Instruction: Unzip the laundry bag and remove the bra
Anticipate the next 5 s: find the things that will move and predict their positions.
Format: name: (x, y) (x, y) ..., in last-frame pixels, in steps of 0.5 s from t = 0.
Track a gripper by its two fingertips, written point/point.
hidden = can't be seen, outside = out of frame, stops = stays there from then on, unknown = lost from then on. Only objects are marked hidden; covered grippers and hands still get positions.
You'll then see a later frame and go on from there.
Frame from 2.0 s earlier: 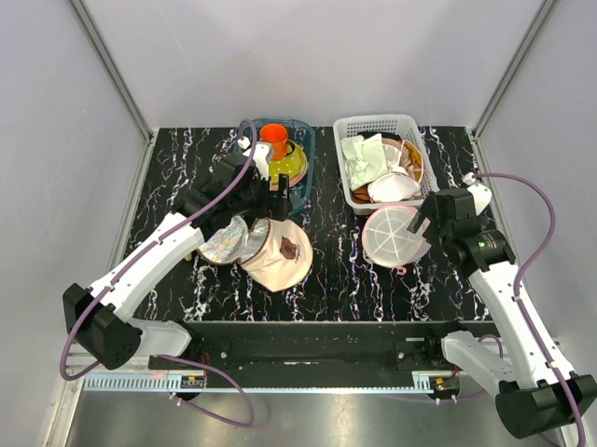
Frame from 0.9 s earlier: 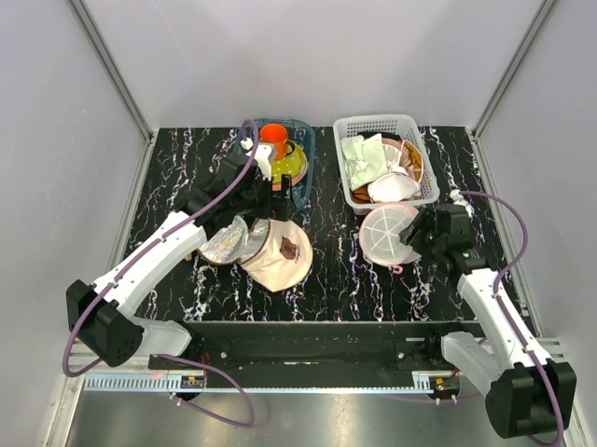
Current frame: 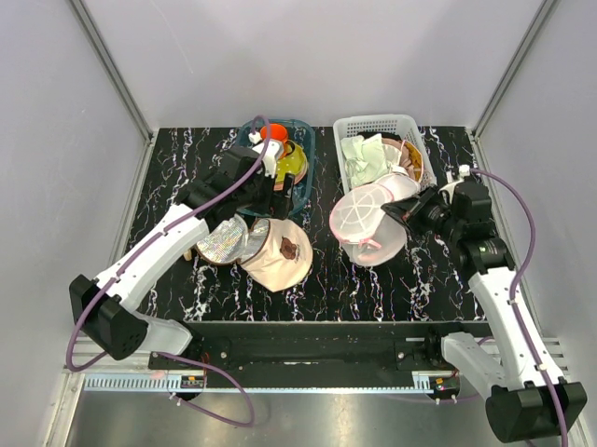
white mesh laundry bag with pink trim: (368, 224) (367, 238) (364, 238) (362, 238) (349, 240) (343, 253) (344, 254) (344, 254) (342, 254) (350, 251) (344, 250)
robot's left gripper: (262, 196)/(292, 206) (277, 213)/(304, 222) (291, 227)/(317, 233) (294, 226)/(320, 230) (266, 209)/(295, 214) (292, 248)/(316, 249) (300, 266)/(323, 265) (298, 277)/(321, 274) (310, 267)/(331, 261) (322, 237)/(343, 232) (312, 242)/(336, 239)
robot's right gripper: (384, 208)/(384, 208) (382, 219)/(397, 233) (373, 242)/(391, 255) (368, 238)/(368, 238) (353, 222)/(353, 222) (359, 231)/(367, 245) (376, 233)/(391, 246) (379, 238)/(395, 251) (380, 244)/(396, 257) (378, 243)/(394, 256) (370, 244)/(387, 260)

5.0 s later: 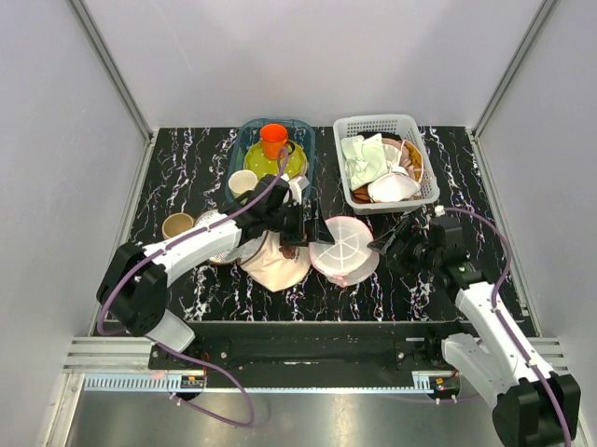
white mesh laundry bag with pink trim: (343, 250) (341, 250) (339, 248) (337, 248) (336, 244) (320, 236) stops
robot's left gripper: (310, 244)/(334, 241) (292, 256)/(317, 254) (298, 258)/(321, 252) (301, 253)/(319, 239) (316, 239)/(316, 239) (315, 223)/(315, 223) (314, 227)/(314, 227) stops
robot's right gripper: (369, 246)/(386, 262) (361, 251)/(370, 264) (352, 247)/(352, 247) (352, 246)/(352, 246) (353, 231)/(362, 246) (337, 241)/(348, 245) (322, 253)/(333, 256) (314, 252)/(327, 256) (314, 250)/(324, 253) (321, 255)/(322, 256) (334, 256)/(334, 256)

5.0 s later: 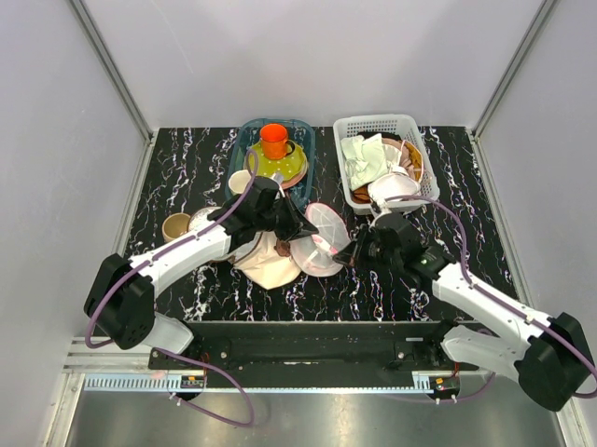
white mesh laundry bag with pink trim: (320, 240) (325, 241) (332, 244) (328, 243) (330, 240) (335, 236) (340, 235) (340, 235) (342, 236) (344, 237) (336, 240)
robot's left gripper: (316, 230)/(316, 230) (317, 232)/(317, 232) (315, 216)/(340, 208) (293, 244)/(317, 234) (319, 238)/(321, 237) (316, 216)/(316, 216) (308, 214)/(332, 204) (311, 241)/(335, 231) (331, 230)/(331, 230) (330, 213)/(331, 213) (311, 225)/(334, 218)
robot's right gripper: (336, 259)/(336, 259) (345, 273)/(345, 273) (341, 260)/(341, 260) (333, 258)/(333, 258) (334, 264)/(334, 264) (361, 258)/(361, 258) (348, 250)/(348, 250) (340, 249)/(340, 249) (353, 260)/(353, 260) (359, 265)/(359, 265) (347, 255)/(347, 255)

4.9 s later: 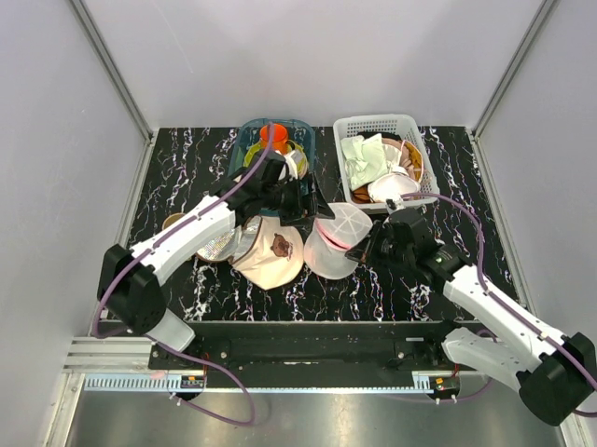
white mesh laundry bag with pink trim: (336, 240) (336, 241) (336, 241) (339, 238) (343, 234) (356, 229) (356, 236) (357, 237) (357, 235) (353, 235) (349, 236)
robot's left gripper: (312, 222)/(334, 216) (323, 241)/(344, 233) (327, 241)/(350, 232) (339, 233)/(339, 233) (323, 221)/(323, 221) (323, 209)/(340, 205) (319, 233)/(343, 225) (342, 236)/(351, 232) (341, 228)/(341, 228) (333, 217)/(348, 211) (313, 226)/(338, 219)
robot's right gripper: (348, 255)/(348, 255) (345, 255)/(345, 255) (347, 254)/(347, 254) (349, 258)/(349, 258) (363, 262)/(363, 262) (356, 255)/(356, 255) (353, 257)/(353, 257) (354, 254)/(354, 254) (381, 260)/(381, 260) (371, 264)/(371, 264) (365, 257)/(365, 257)

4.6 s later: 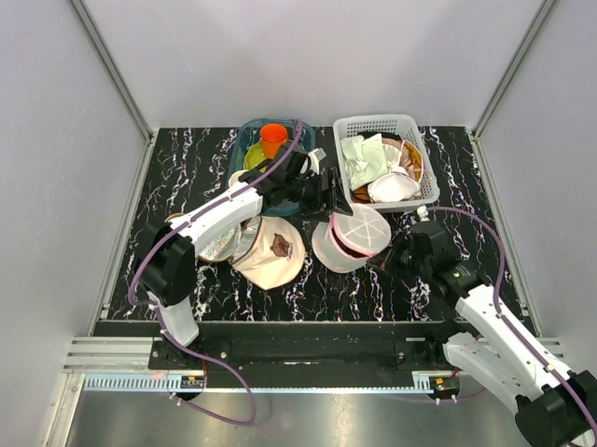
white mesh laundry bag with pink trim: (351, 237) (349, 236) (348, 235) (349, 234) (349, 237) (347, 242) (353, 246) (360, 253) (359, 250) (357, 250) (352, 250)
black bra: (348, 241) (346, 241) (345, 240) (344, 239) (342, 239) (342, 242) (343, 245) (343, 251) (343, 249) (342, 246) (339, 230)
robot's left gripper: (329, 218)/(351, 211) (311, 230)/(336, 223) (319, 244)/(341, 237) (329, 238)/(329, 238) (321, 231)/(321, 231) (323, 238)/(323, 238) (324, 239)/(324, 239) (320, 256)/(320, 256) (321, 256)/(321, 256) (320, 256)/(320, 256) (315, 253)/(315, 253)
robot's right gripper: (369, 262)/(369, 262) (364, 256)/(364, 256) (362, 254)/(362, 254) (365, 256)/(365, 256) (374, 261)/(374, 261) (357, 230)/(379, 235) (369, 241)/(370, 241) (370, 256)/(387, 261) (336, 236)/(356, 242) (336, 239)/(336, 239) (341, 230)/(341, 230)

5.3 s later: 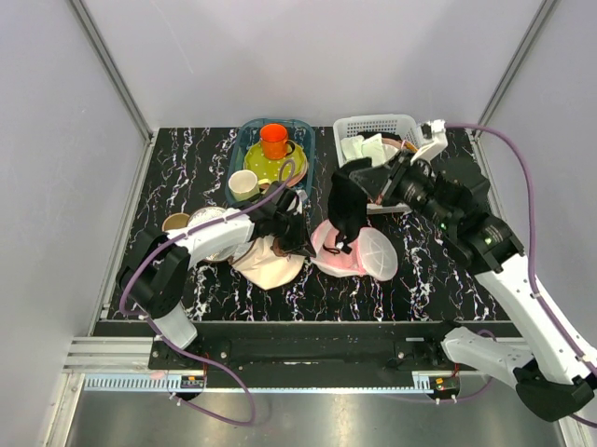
black bra: (349, 203) (390, 133) (393, 141) (393, 144) (388, 142) (385, 142) (386, 142) (387, 142) (385, 138) stops
robot's right gripper: (353, 175)/(353, 175) (390, 89)/(390, 89) (389, 112)/(389, 112) (381, 139)/(381, 139) (364, 140)/(364, 140) (361, 125)/(379, 134) (380, 154)/(400, 163) (375, 204)/(394, 212) (383, 202)/(388, 204) (388, 198)/(388, 198) (388, 128)/(388, 128)

